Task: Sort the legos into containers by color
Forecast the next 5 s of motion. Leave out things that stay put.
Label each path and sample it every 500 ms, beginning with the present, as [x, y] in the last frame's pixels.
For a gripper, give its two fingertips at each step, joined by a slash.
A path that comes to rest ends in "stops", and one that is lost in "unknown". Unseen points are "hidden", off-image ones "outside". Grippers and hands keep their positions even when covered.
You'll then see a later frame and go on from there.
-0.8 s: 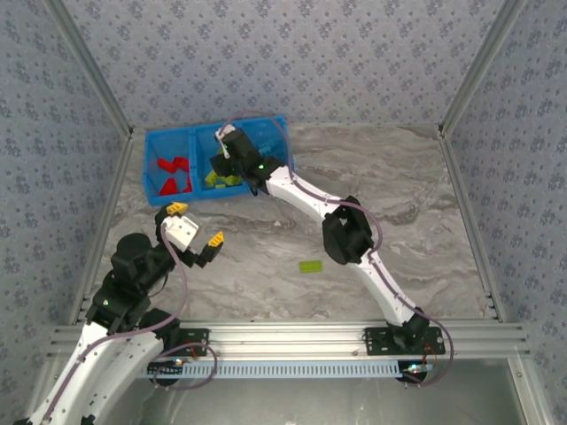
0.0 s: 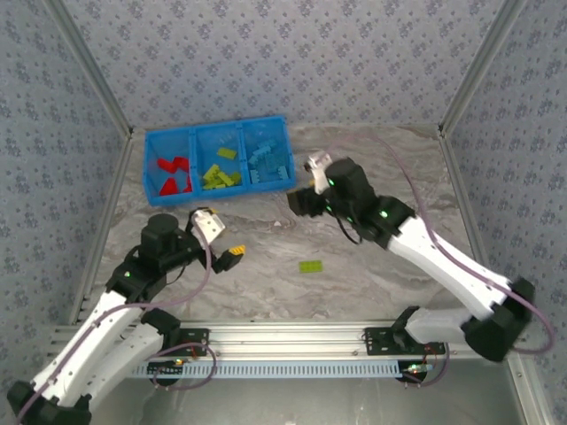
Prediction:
lime green lego brick: [310, 267] [310, 267] [310, 267] [311, 267] [272, 218] [224, 156] hidden [229, 164] stops
robot's left gripper: [222, 217]/[243, 245] [292, 251]/[295, 286] [311, 251]/[316, 279] [308, 264]/[310, 275] [298, 257]/[300, 264] [222, 164]/[231, 165] [207, 147]/[218, 144] [209, 159]/[225, 156] [170, 208]/[202, 204] [158, 212]/[189, 209] [160, 204]/[190, 201]
robot's right gripper: [290, 194]/[310, 185] [343, 257]/[373, 252] [353, 262]/[385, 262] [356, 262]/[388, 263] [355, 259]/[388, 261] [349, 251]/[381, 253] [349, 249]/[380, 252] [357, 239]/[392, 244] [403, 222]/[434, 236] [384, 210]/[414, 215] [382, 204]/[413, 208]

